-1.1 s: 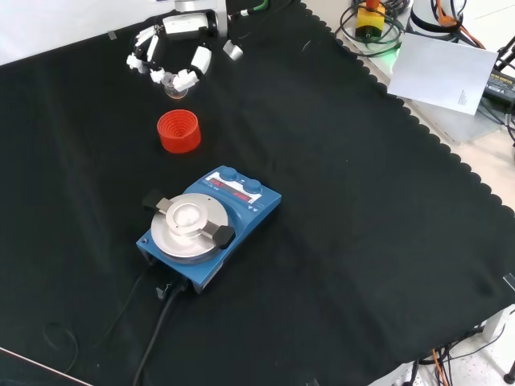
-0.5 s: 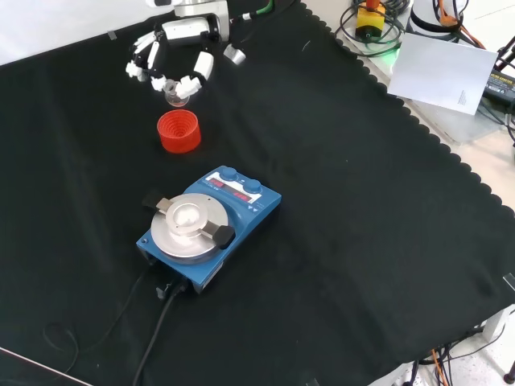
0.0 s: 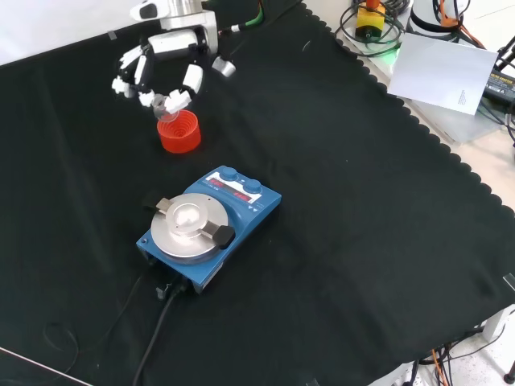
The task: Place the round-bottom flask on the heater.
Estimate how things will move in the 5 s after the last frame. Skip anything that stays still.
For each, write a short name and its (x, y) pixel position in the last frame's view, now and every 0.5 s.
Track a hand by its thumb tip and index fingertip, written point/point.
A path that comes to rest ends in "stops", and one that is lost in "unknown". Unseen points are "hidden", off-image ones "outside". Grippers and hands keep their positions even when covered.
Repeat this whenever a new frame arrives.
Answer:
clear glass round-bottom flask: (165, 109) (162, 132) (163, 151) (167, 162) (172, 175) (176, 189) (181, 198) (185, 204) (188, 208) stops
white robot hand: (169, 107)/(150, 101) (167, 130)/(147, 125) (169, 147)/(147, 145) (175, 158)/(152, 156) (180, 170)/(157, 170) (185, 183)/(163, 183) (189, 191)/(167, 191) (194, 196)/(171, 198) (198, 200)/(175, 203) stops

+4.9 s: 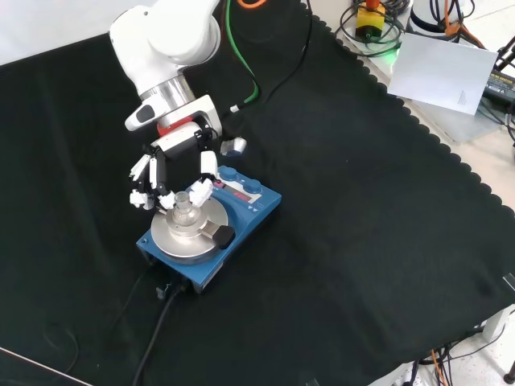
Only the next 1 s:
white robot hand: (195, 201)/(172, 203) (195, 199)/(172, 199) (197, 196)/(152, 197)

